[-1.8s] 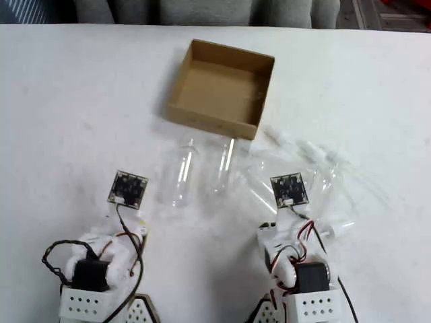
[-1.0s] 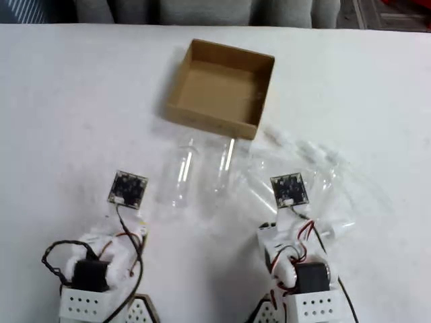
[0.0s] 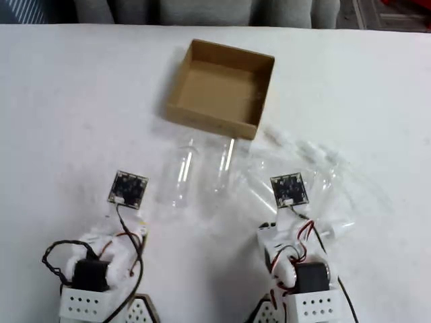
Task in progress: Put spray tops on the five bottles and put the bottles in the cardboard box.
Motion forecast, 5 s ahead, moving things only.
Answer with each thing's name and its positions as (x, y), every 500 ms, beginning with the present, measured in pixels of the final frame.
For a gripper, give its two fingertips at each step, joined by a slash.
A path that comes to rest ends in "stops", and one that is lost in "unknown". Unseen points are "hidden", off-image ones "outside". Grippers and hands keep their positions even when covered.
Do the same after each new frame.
left gripper: (130, 206)/(137, 207) (130, 206)/(137, 207) (129, 201)/(136, 202) (125, 188)/(133, 189) (129, 172)/(137, 173) (144, 155)/(154, 156) (158, 149)/(170, 151) (167, 155)/(185, 159) (166, 157)/(195, 162) (162, 155)/(205, 161) (166, 159)/(205, 166)

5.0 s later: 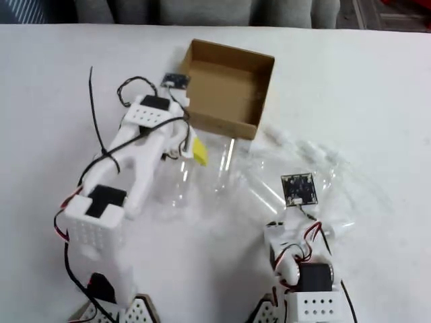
clear plastic bottle: (182, 173) (181, 174) (175, 177) (171, 179) (173, 182) (178, 184) (175, 183) (172, 183) (160, 175) stops
clear plastic bottle: (321, 196) (321, 196) (321, 196) (321, 196) (321, 196) (321, 196) (321, 196) (321, 196) (328, 188) stops
white spray top: (339, 161) (339, 161) (339, 161) (339, 161) (339, 161) (339, 161) (339, 161) (339, 161) (341, 153) stops
left gripper: (166, 159)/(205, 166) (168, 168)/(203, 176) (164, 171)/(196, 179) (160, 173)/(191, 181) (159, 171)/(196, 180) (160, 169)/(203, 178) (162, 167)/(200, 174) (162, 166)/(193, 172) (150, 164)/(182, 169) (148, 160)/(180, 165) (147, 158)/(180, 164)
right gripper: (285, 209)/(292, 209) (285, 209)/(292, 209) (285, 209)/(292, 209) (285, 209)/(292, 209) (285, 209)/(292, 209) (285, 209)/(292, 209) (285, 209)/(292, 209) (285, 209)/(292, 209) (302, 198)/(312, 201) (323, 196)/(332, 201) (336, 206)/(347, 216)

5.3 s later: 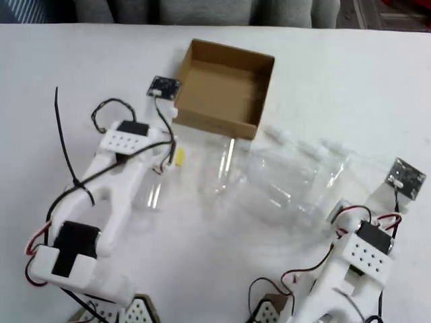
clear plastic bottle: (158, 174) (158, 174) (158, 174) (158, 174) (158, 174) (158, 174) (158, 174) (158, 174) (154, 172) (150, 169) (153, 168)
white spray top: (333, 229) (333, 229) (333, 229) (333, 229) (333, 229) (333, 229) hidden hidden hidden (183, 40) (173, 48)
left gripper: (147, 158)/(180, 164) (147, 158)/(180, 164) (147, 158)/(180, 164) (147, 158)/(180, 164) (147, 158)/(180, 164) (147, 158)/(180, 164) (147, 158)/(180, 164) (147, 158)/(180, 164) (145, 151)/(178, 156) (142, 143)/(176, 147) (144, 140)/(179, 146)
right gripper: (341, 217)/(353, 231) (339, 217)/(354, 237) (337, 218)/(350, 238) (335, 220)/(345, 239) (335, 221)/(343, 238) (330, 209)/(339, 223) (319, 179)/(332, 188) (309, 149)/(325, 152) (251, 100)/(272, 97) (182, 46)/(207, 36) (156, 44)/(182, 31)

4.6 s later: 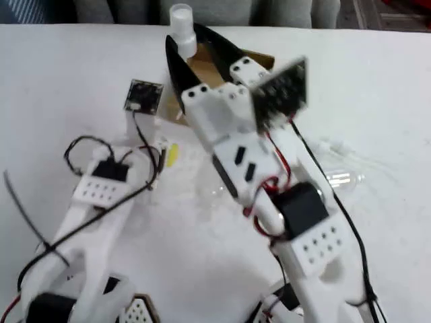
clear plastic bottle: (150, 169) (154, 168) (158, 167) stops
white spray top: (183, 40) (170, 49) (157, 58) (153, 61) (151, 65) (151, 68) (145, 81) (144, 104) (155, 113) (162, 116) (166, 118)
left gripper: (141, 141)/(176, 145) (145, 140)/(179, 146) (149, 138)/(183, 146) stops
right gripper: (168, 36)/(194, 24) (153, 46)/(179, 33) (139, 56)/(164, 41) (134, 59)/(159, 44) (133, 63)/(158, 48) (133, 66)/(157, 51) (128, 79)/(150, 64) (128, 101)/(147, 87) (141, 110)/(161, 99) (148, 115)/(168, 107) (155, 119)/(176, 112)

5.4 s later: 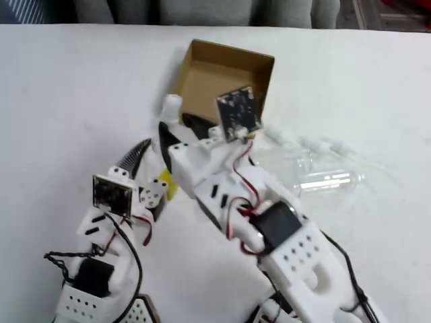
cardboard box: (221, 90) (221, 90) (221, 90) (221, 90) (221, 90) (221, 90) (221, 90) (221, 90) (219, 90) (214, 94) (212, 104)
clear plastic bottle: (160, 167) (160, 167) (168, 173) (176, 180) (174, 180) (168, 177) (163, 173) stops
clear plastic bottle: hidden (223, 163) (223, 163) hidden hidden (223, 163) (223, 163) (223, 163) (223, 165) (224, 171) (225, 179)
white spray top: (169, 118) (156, 134) (170, 141) (185, 149) (183, 148) (173, 144) (165, 137) (164, 135) stops
left gripper: (151, 139)/(185, 147) (148, 139)/(185, 147) (160, 145)/(195, 158) (172, 152)/(202, 169) (170, 152)/(200, 167) (162, 149)/(194, 159) (154, 144)/(189, 152) (153, 143)/(188, 151) stops
right gripper: (160, 122)/(182, 114) (187, 111)/(200, 107) (193, 100)/(200, 100) (181, 112)/(188, 111) (197, 108)/(204, 106) (233, 87)/(239, 85) (252, 92)/(258, 93) (260, 101)/(269, 104) (258, 108)/(270, 112) (253, 115)/(264, 115) (252, 125)/(261, 121)

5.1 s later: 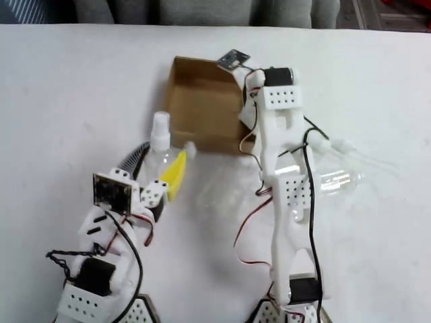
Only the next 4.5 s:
cardboard box: (212, 106) (211, 127) stops
clear plastic bottle: (160, 170) (160, 170) (158, 167) (155, 163) (156, 155) (169, 130) (181, 130) (176, 141) (179, 150) (175, 125)
clear plastic bottle: (225, 181) (218, 197) (220, 196) stops
clear plastic bottle: (271, 201) (273, 217) stops
clear plastic bottle: (279, 172) (277, 184) stops
white spray top: (160, 134) (160, 134) (156, 131) (152, 127) (151, 116) (163, 80) (178, 79) (166, 96) (161, 127) (160, 101)
left gripper: (150, 142)/(185, 149) (150, 142)/(185, 149) (146, 138)/(182, 144) (141, 134)/(178, 138) (141, 125)/(178, 129) (154, 94)/(191, 96) (168, 93)/(207, 97) (156, 107)/(199, 111) (151, 126)/(197, 130) (151, 100)/(193, 101)
right gripper: (252, 127)/(260, 122) (251, 147)/(259, 142) (253, 150)/(262, 146) (255, 157)/(264, 153) (251, 172)/(259, 168) (226, 179)/(234, 174) (188, 191)/(194, 186) (173, 198)/(179, 192) (181, 187)/(186, 181) (203, 176)/(208, 172)

